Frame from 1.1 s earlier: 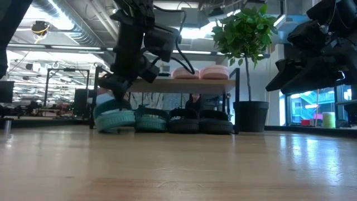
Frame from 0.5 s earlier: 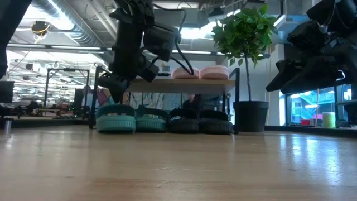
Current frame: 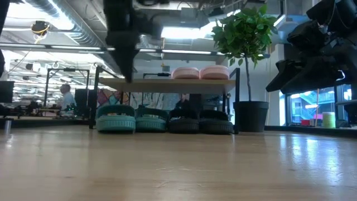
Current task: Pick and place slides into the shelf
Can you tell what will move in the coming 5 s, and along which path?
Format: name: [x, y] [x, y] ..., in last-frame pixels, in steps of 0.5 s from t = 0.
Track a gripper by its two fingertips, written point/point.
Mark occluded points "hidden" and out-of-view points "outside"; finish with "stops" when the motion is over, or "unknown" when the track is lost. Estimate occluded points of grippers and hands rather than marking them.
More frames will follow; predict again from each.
robot's left gripper: [129, 80]/[129, 82] [122, 114]/[123, 115] [113, 121]/[114, 125] [115, 118]/[116, 123] [105, 121]/[103, 125] [127, 54]/[126, 50] [117, 48]/[115, 43] [105, 48]/[103, 44] [92, 35]/[89, 29] [98, 51]/[95, 46] [100, 57]/[98, 52]
robot's right gripper: [280, 91]/[267, 90] [281, 92]/[267, 91] [281, 92]/[267, 91] [281, 92]/[267, 91] [281, 92]/[267, 91] [265, 72]/[257, 75] [256, 67]/[252, 70] [272, 56]/[268, 62] [284, 49]/[279, 55] [284, 45]/[279, 52] [275, 55]/[271, 62]

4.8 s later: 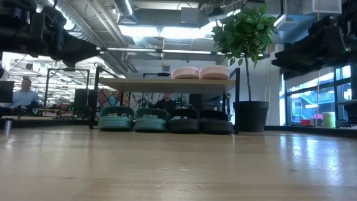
robot's left gripper: [99, 53]/[97, 48] [101, 58]/[99, 55] stops

